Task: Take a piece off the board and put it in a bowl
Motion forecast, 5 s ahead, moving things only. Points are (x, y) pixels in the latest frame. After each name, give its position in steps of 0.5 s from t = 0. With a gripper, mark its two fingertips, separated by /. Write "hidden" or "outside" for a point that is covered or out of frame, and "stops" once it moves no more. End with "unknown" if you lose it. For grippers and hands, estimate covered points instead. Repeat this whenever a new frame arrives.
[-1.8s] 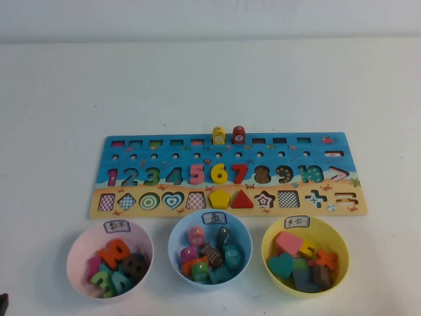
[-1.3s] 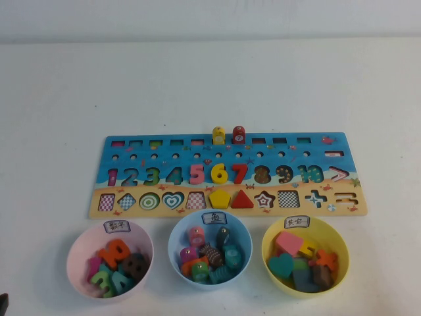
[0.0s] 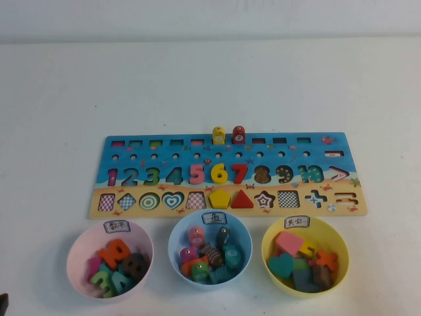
robot's right gripper: outside outside (372, 199)/(372, 199) (272, 168)/(273, 168) (246, 167)/(255, 166) (235, 135)/(256, 134) (234, 129)/(253, 128) (232, 127)/(251, 126) (233, 133)/(251, 132) (235, 136)/(247, 135) (235, 126)/(247, 125)

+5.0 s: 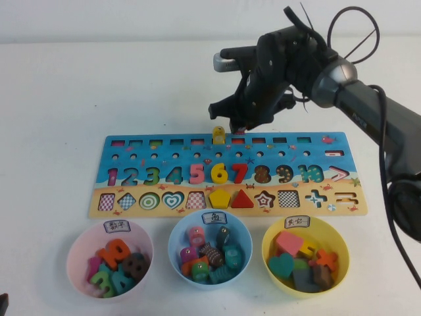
red wooden fish piece: (239, 127) (250, 106) (268, 153) (255, 188) (242, 222) (231, 249) (226, 242) (222, 236) stops
robot's right gripper: (235, 126)/(247, 125) (245, 106)/(257, 103) (262, 153)/(276, 149) (225, 225)/(237, 218) (226, 248)/(237, 241) (227, 250)/(239, 243) (218, 248)/(238, 235) (230, 243)/(248, 230) (263, 251)/(263, 251) (348, 315)/(348, 315) outside

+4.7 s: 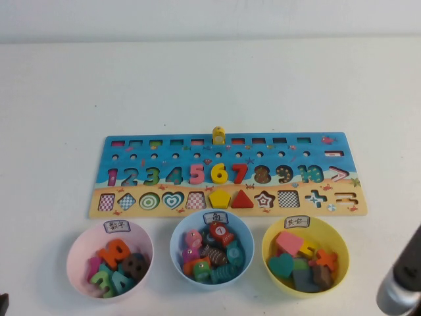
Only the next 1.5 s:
robot's right gripper: outside (401, 299)/(402, 299) outside outside

